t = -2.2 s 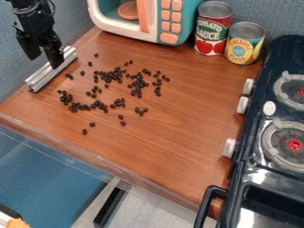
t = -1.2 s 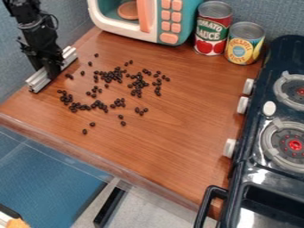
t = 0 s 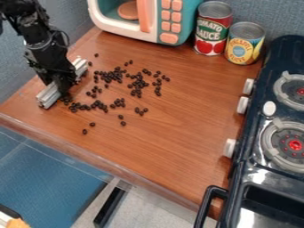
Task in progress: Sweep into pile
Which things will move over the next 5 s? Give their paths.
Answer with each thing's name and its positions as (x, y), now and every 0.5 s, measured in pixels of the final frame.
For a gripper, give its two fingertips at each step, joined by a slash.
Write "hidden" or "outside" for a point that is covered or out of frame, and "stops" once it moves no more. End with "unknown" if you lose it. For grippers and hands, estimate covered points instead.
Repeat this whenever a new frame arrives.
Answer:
silver metal bar: (62, 83) (72, 91) (85, 100) (101, 111) (117, 121) (129, 127) (108, 90) (84, 50) (81, 44) (78, 47) (75, 55)
black beans: (113, 92) (115, 93) (119, 95) (125, 99) (132, 104) (136, 105) stops
black robot gripper: (51, 87)/(64, 93) (62, 96)/(75, 103) (75, 106)/(89, 113) (90, 116)/(106, 123) (107, 127)/(123, 134) (117, 132)/(133, 138) (95, 94)/(111, 101) (71, 53)/(87, 60) (69, 46)/(84, 53) (67, 48)/(80, 55) (65, 57)/(76, 64)

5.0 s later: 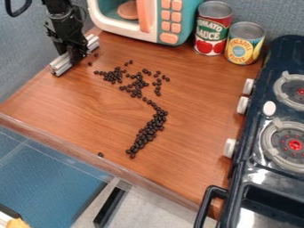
silver metal bar: (75, 55) (84, 62) (93, 68) (100, 71) (113, 77) (125, 93) (133, 108) (119, 87) (105, 65) (92, 53) (85, 50)
black beans: (137, 106) (138, 106) (138, 106) (140, 107) (143, 109) (147, 113) (153, 118) stops
black robot gripper: (65, 57)/(76, 64) (74, 64)/(85, 71) (82, 70)/(93, 78) (90, 73)/(101, 81) (102, 78)/(113, 88) (114, 94)/(124, 104) (121, 109)/(131, 119) (107, 88)/(118, 97) (93, 66)/(104, 75) (81, 52)/(91, 62) (76, 47)/(84, 57)

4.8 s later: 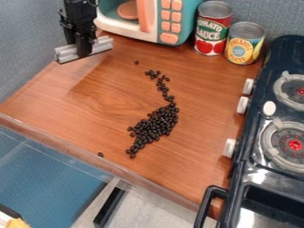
silver metal bar: (84, 49) (89, 51) (109, 59) (124, 68) (135, 80) (144, 89) (147, 89) (150, 90) (139, 70) (148, 67) (162, 76)
black beans: (155, 119) (155, 119) (155, 119) (155, 120) (156, 121) (157, 123) (160, 129) (163, 134) stops
black robot gripper: (75, 47)/(84, 57) (81, 49)/(87, 59) (99, 57)/(106, 66) (114, 67)/(119, 77) (125, 79)/(130, 89) (135, 88)/(139, 99) (137, 89)/(141, 100) (139, 89)/(144, 101) (128, 69)/(134, 80) (139, 66)/(144, 76) (152, 74)/(156, 85)

